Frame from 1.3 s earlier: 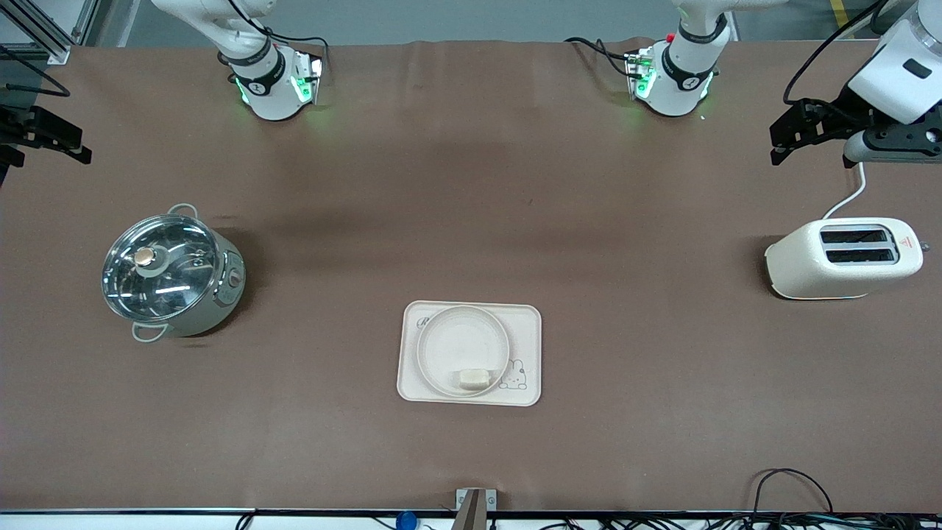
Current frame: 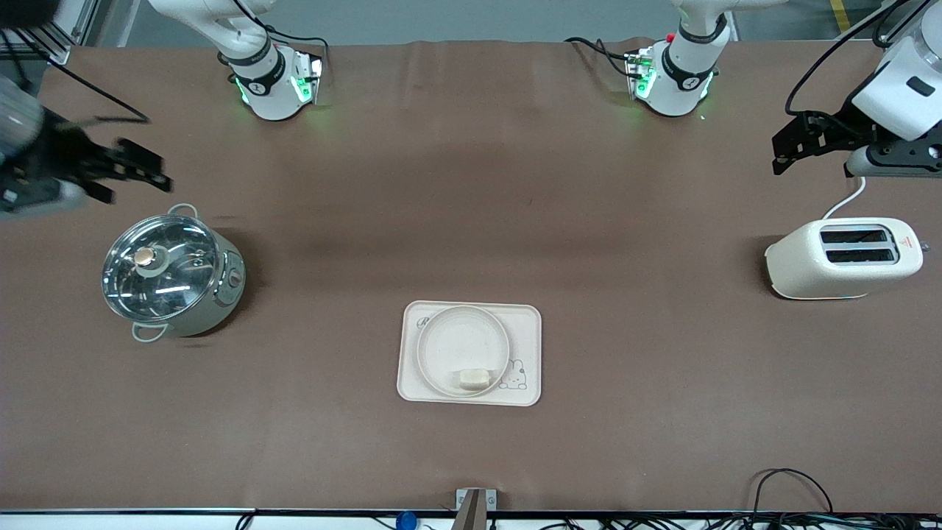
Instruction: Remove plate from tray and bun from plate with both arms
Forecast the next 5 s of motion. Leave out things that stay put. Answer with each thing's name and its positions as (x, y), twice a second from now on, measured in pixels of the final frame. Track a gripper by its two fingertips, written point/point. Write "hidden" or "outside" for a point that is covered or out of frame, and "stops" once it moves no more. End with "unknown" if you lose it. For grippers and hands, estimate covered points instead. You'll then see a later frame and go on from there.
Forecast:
round cream plate: (464, 350) (464, 350) (464, 350) (464, 350) (464, 344) (467, 301) (471, 258) (472, 240) (470, 246) stops
small white bun: (473, 378) (473, 378) (473, 378) (473, 378) (472, 372) (468, 329) (464, 286) (462, 267) stops
robot's left gripper: (776, 170)/(842, 172) (777, 170)/(843, 172) (778, 171)/(844, 172) (776, 171)/(842, 173) (775, 172)/(841, 174) (773, 173)/(838, 175) (771, 173)/(836, 176) (770, 175)/(834, 178) (752, 191)/(814, 194) (650, 238)/(703, 234) (541, 256)/(586, 246)
robot's right gripper: (118, 199)/(172, 188) (261, 277)/(303, 271) (364, 310)/(401, 312) (405, 333)/(430, 336) (418, 347)/(428, 348) (419, 355)/(420, 355) (429, 287)/(430, 287) (428, 244)/(429, 244) (426, 254)/(429, 253) (412, 268)/(440, 263) (302, 275)/(339, 275)

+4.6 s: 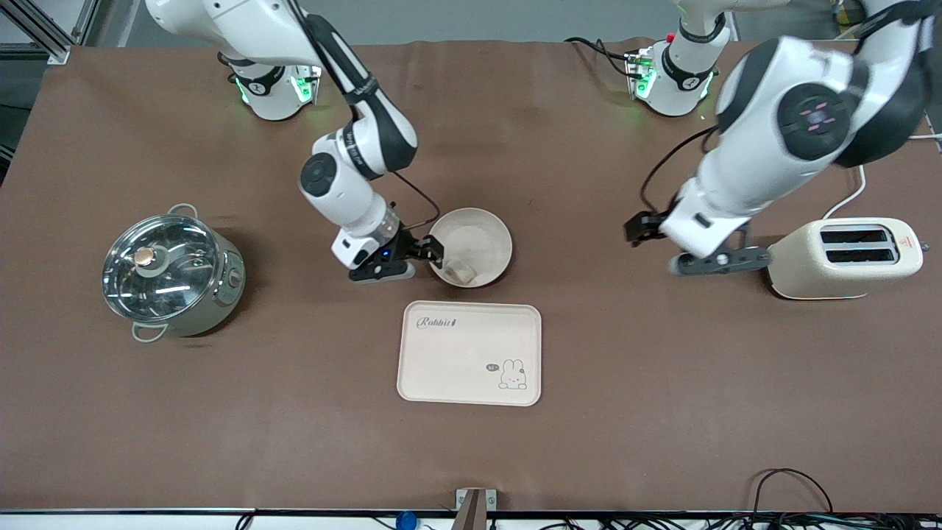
small white bun: (461, 271) (461, 271) hidden hidden hidden hidden hidden (581, 309) (647, 320) (677, 324) (680, 324)
robot's left gripper: (638, 241)/(690, 237) (533, 258)/(578, 248) (467, 277)/(503, 259) (452, 276)/(476, 256) (451, 279)/(471, 261) (455, 275)/(467, 264) (461, 276)/(469, 268) (542, 307)/(551, 296) (656, 336)/(664, 325) (678, 332)/(688, 320) (676, 346)/(703, 316)
robot's right gripper: (407, 270)/(438, 265) (275, 271)/(313, 272) (60, 177)/(117, 180) (23, 173)/(87, 176) (22, 187)/(84, 192) (32, 188)/(93, 192) (44, 190)/(105, 192) (53, 189)/(114, 189) stops

